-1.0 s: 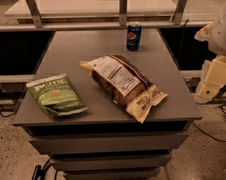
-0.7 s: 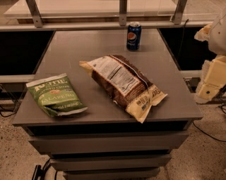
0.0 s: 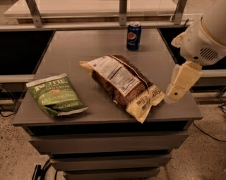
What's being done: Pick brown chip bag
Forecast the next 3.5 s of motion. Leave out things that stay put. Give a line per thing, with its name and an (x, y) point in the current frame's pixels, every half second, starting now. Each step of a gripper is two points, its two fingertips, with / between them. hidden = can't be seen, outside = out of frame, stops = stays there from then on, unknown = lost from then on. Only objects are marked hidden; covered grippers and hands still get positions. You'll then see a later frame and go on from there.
brown chip bag: (122, 84) (122, 85) (120, 86) (117, 87) (115, 86) (114, 84) (113, 81) (112, 78)
robot gripper: (169, 101)/(173, 44) (138, 106)/(147, 55) (114, 109)/(129, 64) (107, 106)/(121, 71) (106, 102)/(118, 77) (107, 96)/(115, 82) (108, 90)/(115, 78) (109, 85)/(116, 74)

